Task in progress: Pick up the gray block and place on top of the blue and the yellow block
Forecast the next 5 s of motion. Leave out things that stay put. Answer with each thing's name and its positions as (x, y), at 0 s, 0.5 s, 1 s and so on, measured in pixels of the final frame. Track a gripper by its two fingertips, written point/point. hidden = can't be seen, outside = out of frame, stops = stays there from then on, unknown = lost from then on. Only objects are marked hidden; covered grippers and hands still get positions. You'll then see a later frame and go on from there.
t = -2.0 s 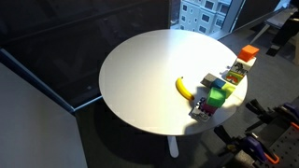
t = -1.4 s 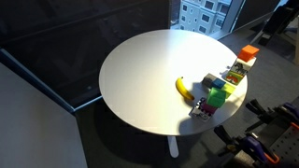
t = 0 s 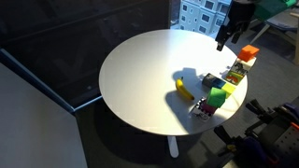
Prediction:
gripper: (234, 43)/(220, 51) (225, 47)/(212, 54) (223, 50)/(210, 57) (224, 52)/(211, 59) (225, 58)/(213, 65) (225, 66)/(214, 74) (221, 70)/(212, 78) (217, 71)/(207, 79) (216, 73)/(207, 80) (217, 74)/(207, 82) (214, 76)/(208, 81)

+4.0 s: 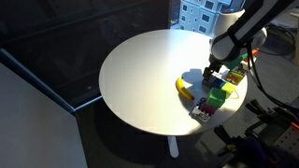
gray block: (209, 80) (209, 80) (209, 80) (210, 78) (210, 72) (216, 71) (223, 73) (226, 76) (227, 78) (227, 80) (228, 82)
gripper: (216, 73)/(207, 80) (217, 74)/(207, 82) (214, 76)/(208, 81) (214, 74)/(209, 79) (215, 68)/(209, 73) (222, 65)/(216, 70) (230, 68)/(224, 73) (237, 71)/(230, 76) (237, 73)/(231, 78) (235, 74)/(229, 79) (234, 76)/(228, 81)

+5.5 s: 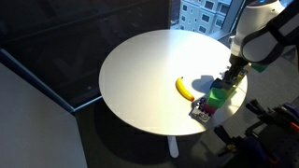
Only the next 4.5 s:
gripper: (234, 78)/(228, 83) (234, 79)/(228, 84) (236, 77)/(227, 85) (237, 72)/(227, 82) (237, 65)/(226, 74) (230, 55)/(217, 64) (231, 44)/(217, 52) (245, 37)/(230, 45) (269, 32)/(250, 41) (287, 28)/(266, 38)

